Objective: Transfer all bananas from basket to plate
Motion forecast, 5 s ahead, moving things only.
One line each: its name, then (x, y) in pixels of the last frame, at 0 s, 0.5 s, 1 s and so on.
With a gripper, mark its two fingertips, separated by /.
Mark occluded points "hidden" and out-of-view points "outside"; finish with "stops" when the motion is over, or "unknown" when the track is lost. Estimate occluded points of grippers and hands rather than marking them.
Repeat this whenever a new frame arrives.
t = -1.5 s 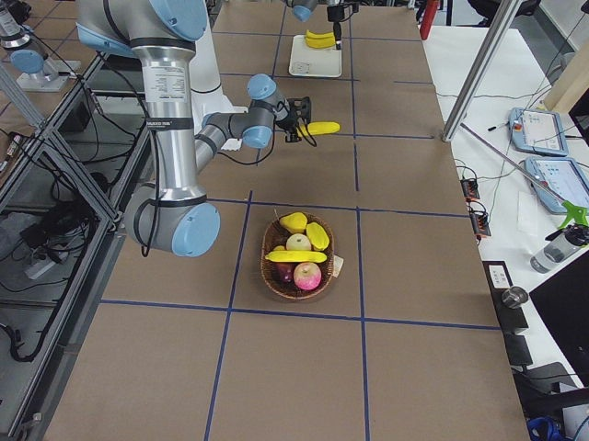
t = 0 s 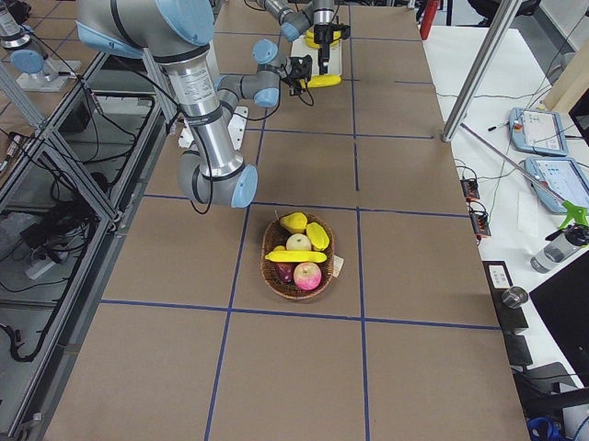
yellow banana: (321, 81) (321, 80) (320, 80) (321, 78) (321, 76) (322, 70) (324, 55) (325, 48) stops
robot's left gripper: (321, 77)/(324, 75) (318, 85)/(321, 83) (322, 87)/(323, 87) (324, 87)/(325, 86) (326, 86)/(327, 86) (325, 77)/(327, 78) (329, 57)/(333, 59) (328, 47)/(332, 49) (328, 37)/(333, 41) (330, 26)/(336, 32) (328, 29)/(333, 34)
robot's right gripper: (305, 82)/(304, 91) (304, 81)/(304, 90) (303, 81)/(303, 90) (303, 74)/(302, 92) (302, 78)/(300, 99) (308, 101)/(305, 122) (302, 126)/(301, 145) (300, 150)/(302, 169) (297, 168)/(300, 188) (286, 186)/(290, 207) (281, 216)/(285, 239)

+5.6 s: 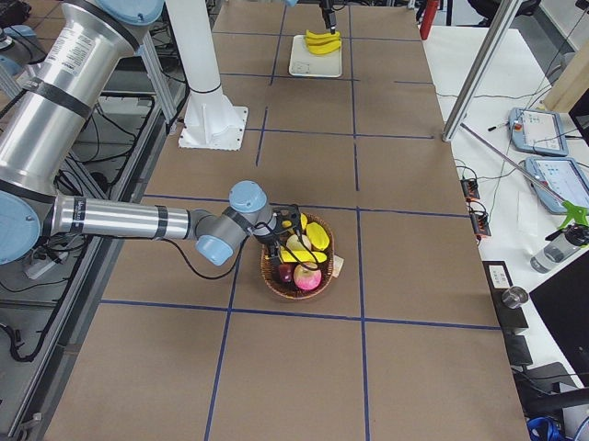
yellow banana: (296, 256) (296, 256) (296, 256) (295, 255) (299, 246) (303, 236) (315, 203) (324, 168) (325, 131) (323, 103) (319, 89)
robot's left gripper: (328, 30)/(332, 35) (327, 30)/(332, 35) (327, 31)/(332, 36) (327, 31)/(331, 37) (326, 32)/(331, 38) (326, 33)/(330, 38) (327, 35)/(330, 39) (331, 44)/(333, 47) (330, 58)/(333, 58) (327, 65)/(336, 64) (326, 69)/(340, 69)
robot's right gripper: (277, 236)/(281, 261) (279, 245)/(283, 268) (285, 247)/(288, 263) (286, 251)/(288, 262) (291, 249)/(293, 259) (294, 233)/(295, 244) (305, 201)/(306, 211) (316, 164)/(318, 173) (316, 127)/(317, 136) (310, 97)/(310, 106) (305, 85)/(305, 94)

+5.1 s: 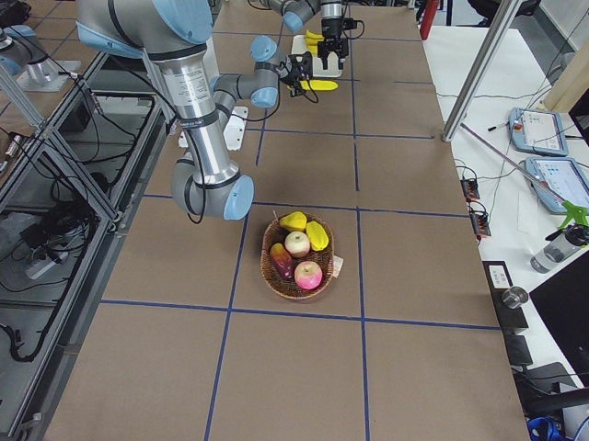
yellow banana: (318, 85) (316, 83) (314, 82) (312, 81) (312, 81) (312, 81) (314, 80) (316, 69) (318, 57) (320, 50) (322, 47)
robot's left gripper: (325, 71)/(340, 70) (318, 77)/(331, 77) (309, 84)/(322, 84) (311, 86)/(321, 86) (314, 88)/(319, 89) (315, 89)/(320, 89) (317, 87)/(322, 88) (324, 80)/(328, 81) (327, 63)/(331, 65) (323, 47)/(326, 50) (325, 46)/(328, 49)
robot's right gripper: (304, 83)/(304, 92) (302, 80)/(302, 88) (301, 79)/(301, 88) (299, 79)/(300, 88) (299, 79)/(299, 88) (299, 78)/(299, 88) (298, 70)/(299, 92) (303, 82)/(303, 104) (314, 114)/(314, 136) (315, 160)/(321, 180) (310, 204)/(322, 227)

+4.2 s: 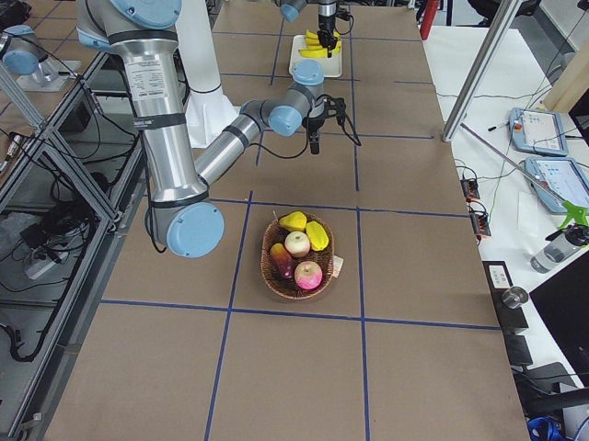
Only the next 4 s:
robot's left gripper: (325, 56)/(328, 58) (323, 46)/(326, 49) (328, 45)/(331, 48) (335, 43)/(339, 46) (336, 31)/(343, 39) (336, 13)/(337, 22) outside/(329, 3) outside outside
robot's right gripper: (314, 132)/(316, 153) (316, 175)/(324, 195) (308, 214)/(321, 238) (306, 221)/(319, 245) (304, 226)/(317, 251) (297, 257)/(311, 285) (286, 282)/(296, 314) (287, 282)/(291, 316) (287, 282)/(291, 317)

